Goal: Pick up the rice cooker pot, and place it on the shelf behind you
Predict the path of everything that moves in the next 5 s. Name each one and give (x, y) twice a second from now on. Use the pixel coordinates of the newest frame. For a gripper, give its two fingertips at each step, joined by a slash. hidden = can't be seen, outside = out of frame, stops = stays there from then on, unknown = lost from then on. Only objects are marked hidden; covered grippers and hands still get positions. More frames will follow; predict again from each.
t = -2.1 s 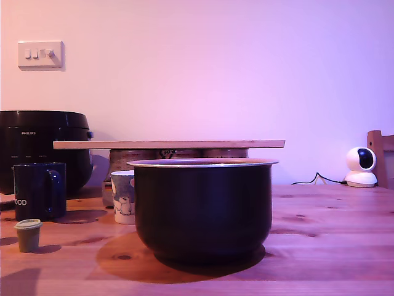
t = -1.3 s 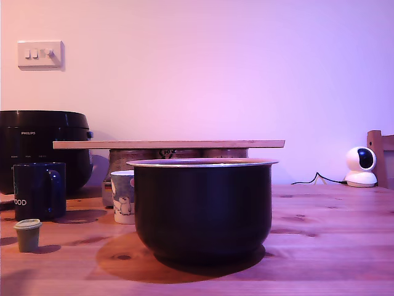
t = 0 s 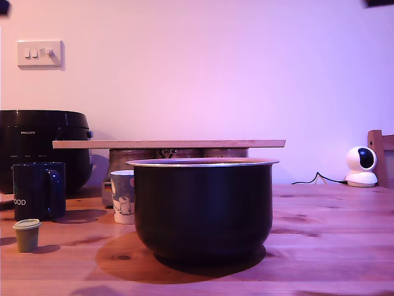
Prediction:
black rice cooker pot: (203, 210) (203, 210) (202, 209) (200, 209) (199, 208) (202, 191) (207, 161) (212, 131) (219, 106) (227, 80) (234, 60)
left gripper: (8, 10)/(7, 7) (40, 44)/(40, 41) (45, 55)/(45, 52) (42, 62)/(42, 58) (40, 68)/(40, 64) (39, 71)/(39, 68) (39, 73)/(39, 69) (38, 74)/(38, 71) (37, 77)/(37, 74) (36, 80)/(36, 77) (34, 83)/(35, 80)
right gripper: (366, 5)/(369, 3) (287, 61)/(291, 59) (261, 108)/(265, 102) (248, 153)/(252, 143) (235, 197)/(238, 183) (223, 199)/(227, 186) (213, 168)/(216, 159) (203, 137)/(206, 133) (205, 107)/(208, 104) (208, 77)/(211, 75) (211, 54)/(214, 52)

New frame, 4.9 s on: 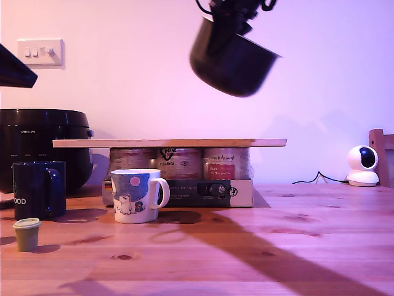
black rice cooker pot: (233, 60) (238, 63) (240, 63) (236, 78) (226, 106) (218, 109) (215, 110) (215, 110) (215, 111) (214, 113) (213, 114)
left gripper: (34, 83)/(35, 80) (34, 83)/(35, 80) (32, 88)/(32, 85) stops
right gripper: (211, 54)/(214, 52) (212, 57)/(215, 55) (214, 57)/(217, 55) (212, 72)/(215, 70) (202, 100)/(206, 98) (195, 95)/(200, 95) (189, 83)/(196, 83) (186, 66)/(192, 64) (184, 55)/(190, 53) outside outside

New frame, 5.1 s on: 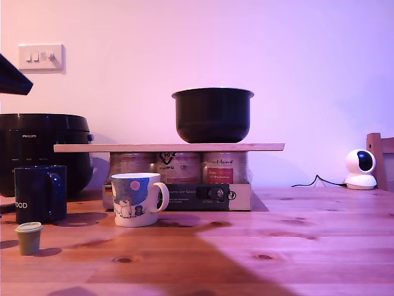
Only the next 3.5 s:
left gripper: (30, 90)/(30, 87) (22, 102)/(24, 99) (17, 112)/(18, 108) outside outside outside outside outside

